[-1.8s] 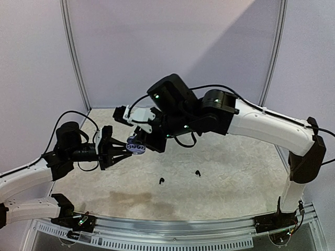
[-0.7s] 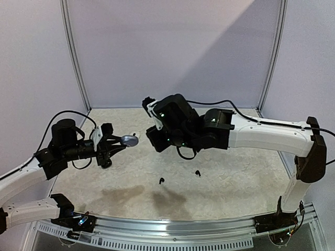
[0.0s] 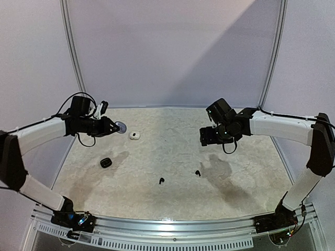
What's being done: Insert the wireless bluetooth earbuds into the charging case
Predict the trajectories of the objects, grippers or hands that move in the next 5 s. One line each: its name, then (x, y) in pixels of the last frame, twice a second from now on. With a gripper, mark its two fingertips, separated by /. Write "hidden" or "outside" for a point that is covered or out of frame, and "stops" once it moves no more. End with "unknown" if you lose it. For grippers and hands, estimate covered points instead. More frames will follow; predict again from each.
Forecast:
purple charging case: (120, 128) (118, 135) stops
black charging case: (106, 163) (106, 163) (106, 163) (106, 163) (106, 163) (106, 159) (106, 141) (120, 129) (131, 121) (136, 124) (144, 121)
robot's left gripper: (115, 130)/(118, 129) (113, 139)/(116, 135) (103, 135)/(115, 130) (104, 158)/(109, 172) (104, 157)/(108, 167) (106, 161)/(108, 168) (107, 130)/(108, 140) (128, 118)/(130, 131) (131, 117)/(134, 130) (131, 119)/(134, 132) (125, 120)/(132, 146)
robot's right gripper: (201, 139)/(219, 138) (199, 130)/(217, 125) (194, 117)/(213, 110) (195, 125)/(214, 118) (189, 125)/(208, 116) (189, 126)/(208, 117) (183, 118)/(199, 112) (141, 106)/(152, 104) (125, 120)/(135, 119) (126, 124)/(131, 123) (139, 121)/(143, 119)

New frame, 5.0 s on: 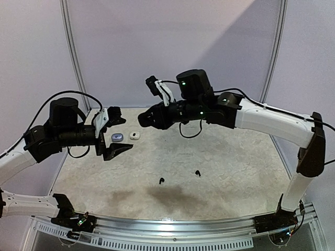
black charging case: (145, 120) (148, 109) (147, 109) (146, 110) (145, 112) (145, 114) (146, 118) (147, 124) (147, 130) (148, 131) (148, 134)
robot's left gripper: (125, 122)/(132, 146) (146, 120)/(146, 132) (147, 114)/(146, 122) (147, 114)/(147, 119) (147, 116)/(147, 121) (147, 115)/(146, 122) (147, 118)/(146, 122) (146, 128)/(146, 133) (145, 132)/(145, 138) (146, 134)/(147, 139) (147, 138)/(148, 142)
robot's right gripper: (140, 120)/(144, 118) (144, 109)/(147, 105) (143, 109)/(145, 105) (142, 110)/(144, 106) (142, 113)/(144, 108) (141, 115)/(143, 111) (141, 117)/(144, 110) (148, 122)/(155, 111) (152, 119)/(160, 110) (150, 120)/(158, 112) (183, 110)/(193, 110)

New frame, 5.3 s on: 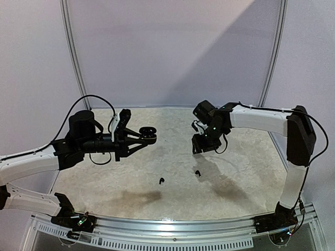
black charging case: (148, 136) (147, 136) (147, 137) (147, 137) (146, 136) (144, 125) (142, 117) stops
black earbud: (198, 173) (198, 173) (198, 173) (198, 173) (197, 168) (178, 122) (148, 107) (142, 111) (143, 112) stops
robot's left gripper: (145, 138)/(147, 142) (145, 139)/(146, 143) (145, 139)/(146, 144) (144, 139)/(145, 143) (144, 139)/(145, 143) (141, 125)/(144, 130) (140, 119)/(142, 123) (139, 119)/(142, 123) (140, 119)/(143, 124) stops
robot's right gripper: (193, 153)/(203, 151) (190, 172)/(198, 168) (196, 174)/(201, 171) (195, 172)/(199, 170) (196, 171)/(199, 169) (172, 113)/(175, 112) (143, 102)/(145, 99) (142, 110)/(144, 107) (143, 109)/(146, 105) (143, 111)/(146, 108) (144, 112)/(146, 109)

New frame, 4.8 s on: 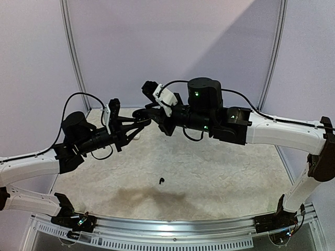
black charging case: (142, 118) (142, 118) (142, 119) (142, 119) (142, 118) (142, 118) (141, 118) (135, 115) (127, 118) stops
black earbud: (144, 113) (144, 114) (144, 114) (144, 115) hidden hidden hidden (137, 113) (130, 116) stops
robot's left gripper: (140, 121)/(143, 125) (141, 121)/(143, 125) (141, 121)/(143, 126) (141, 122)/(143, 126) (141, 121)/(143, 126) (141, 122)/(143, 126) (139, 121)/(142, 125) (134, 119)/(137, 122) (126, 121)/(129, 124) stops
robot's right gripper: (144, 112)/(146, 108) (144, 112)/(146, 109) (144, 113)/(146, 109) (144, 114)/(146, 109) (144, 118)/(147, 112) (143, 118)/(147, 111) (138, 118)/(146, 107) (162, 92)/(175, 90) (156, 166)/(171, 162) (154, 182)/(165, 177) (162, 183)/(172, 178)

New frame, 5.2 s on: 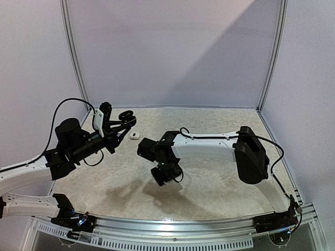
black charging case: (128, 119) (128, 120) (129, 120) (129, 120) (128, 115) (127, 111) (127, 110) (127, 110) (127, 110) (127, 111) (128, 113)
black earbud: (162, 181) (162, 181) (162, 180) (161, 176) (152, 124) (131, 91) (119, 106) (121, 108) hidden hidden hidden
robot's left gripper: (126, 123)/(130, 126) (126, 123)/(130, 126) (127, 124)/(130, 127) (127, 125)/(131, 128) (127, 118)/(130, 122) (126, 113)/(130, 118) (126, 113)/(130, 117) (126, 113)/(130, 117) (126, 114)/(130, 118) (126, 115)/(130, 119) (127, 117)/(130, 120)
robot's right gripper: (161, 184)/(171, 178) (161, 180)/(170, 177) (160, 179)/(166, 177) (162, 178)/(165, 177) (152, 116)/(155, 115) (118, 92)/(122, 90) (118, 103)/(121, 101) (120, 104)/(123, 102) (121, 107)/(124, 105) (119, 111)/(125, 108) (121, 112)/(127, 109)

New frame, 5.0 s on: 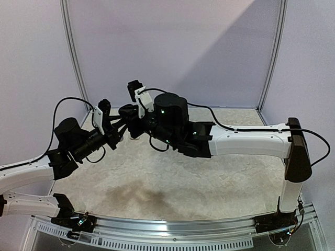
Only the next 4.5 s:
black charging case: (128, 113) (128, 116) (129, 117) (130, 121) (132, 121) (137, 132) (137, 141) (136, 146) (131, 144) (125, 148)
robot's left gripper: (126, 117)/(130, 120) (128, 120)/(131, 123) (128, 121)/(132, 124) (129, 124)/(133, 127) (129, 124)/(133, 128) (134, 132)/(137, 138) (134, 140)/(136, 146) (135, 149)/(137, 154) (124, 145)/(126, 146) (122, 151)/(125, 150)
robot's right gripper: (121, 112)/(127, 109) (121, 114)/(128, 111) (120, 117)/(128, 112) (120, 119)/(131, 112) (119, 117)/(131, 107) (128, 107)/(142, 101) (144, 131)/(158, 126) (202, 148)/(218, 148) (222, 150)/(241, 155) (223, 150)/(242, 156)

